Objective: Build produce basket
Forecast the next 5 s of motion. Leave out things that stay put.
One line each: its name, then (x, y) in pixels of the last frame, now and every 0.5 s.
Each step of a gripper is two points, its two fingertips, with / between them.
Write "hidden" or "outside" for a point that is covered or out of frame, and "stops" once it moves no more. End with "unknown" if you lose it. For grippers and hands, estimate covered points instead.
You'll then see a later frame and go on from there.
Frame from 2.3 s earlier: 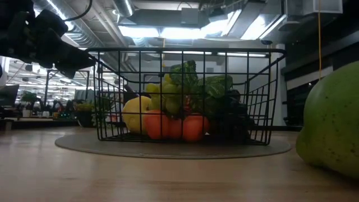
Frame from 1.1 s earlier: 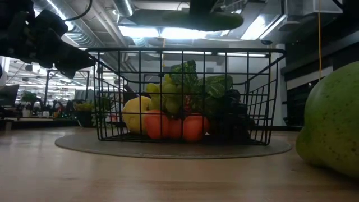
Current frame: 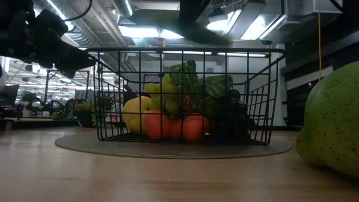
green pear: (352, 120) (352, 120) (352, 120) (352, 120) (352, 120) (329, 118) (291, 114) (287, 118) (228, 107) (140, 115) (132, 113)
right gripper: (185, 27)/(188, 30) outside outside outside outside outside outside (353, 79)/(320, 62) (297, 56)/(258, 50) (285, 91)/(276, 84) outside

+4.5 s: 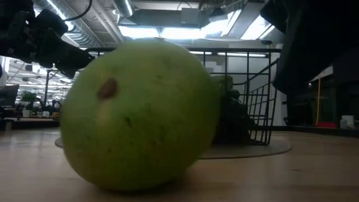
green pear: (140, 115) (132, 113) (162, 117) (177, 119) (155, 116) (112, 115) (42, 112) (68, 114) (38, 110) (66, 115) (54, 114)
right gripper: (285, 91)/(276, 84) outside outside (160, 61)/(139, 49) (168, 66)/(150, 51) (184, 72)/(171, 52) (175, 63)/(169, 46) (156, 43)/(150, 38) outside outside (55, 52)/(102, 61)

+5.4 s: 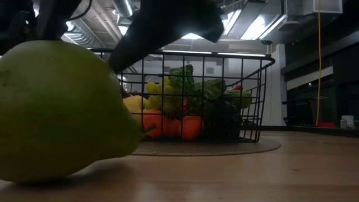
green pear: (55, 114) (62, 114) (61, 114) (61, 114) (61, 114) (61, 114) (61, 114) (59, 113) (49, 91) (50, 52) (117, 0)
right gripper: (44, 46)/(113, 70) outside (187, 61)/(179, 58) (189, 157)/(177, 125) (169, 166)/(163, 136) (163, 168)/(159, 146) (159, 168)/(157, 152) (158, 164)/(156, 151) (149, 138)/(146, 129) (137, 107)/(132, 101) outside

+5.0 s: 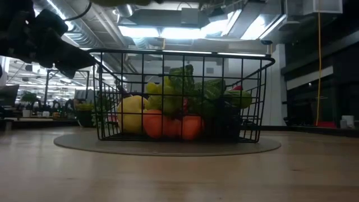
green pear: (117, 0) (132, 47) (133, 86) (126, 98) (126, 98) (126, 98) (122, 98) stops
right gripper: outside outside (184, 43)/(186, 40) outside outside (218, 101)/(222, 100) (221, 103)/(225, 102) (232, 70)/(236, 68) outside outside outside

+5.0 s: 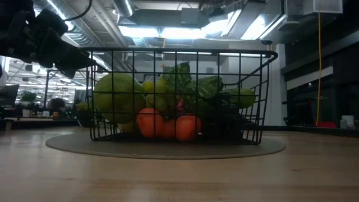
right gripper: outside outside (287, 46)/(284, 39) (290, 66)/(286, 60) (295, 76)/(290, 70) (303, 76)/(296, 68) (302, 66)/(294, 57) (295, 53)/(289, 45) (287, 42)/(282, 35) (292, 31)/(288, 22) (296, 31)/(292, 22)

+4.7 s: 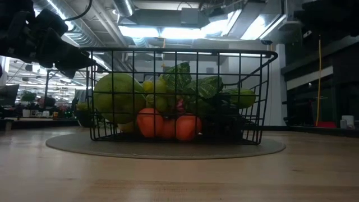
right gripper: (297, 27)/(293, 17) (294, 35)/(290, 26) (284, 45)/(280, 38) stops

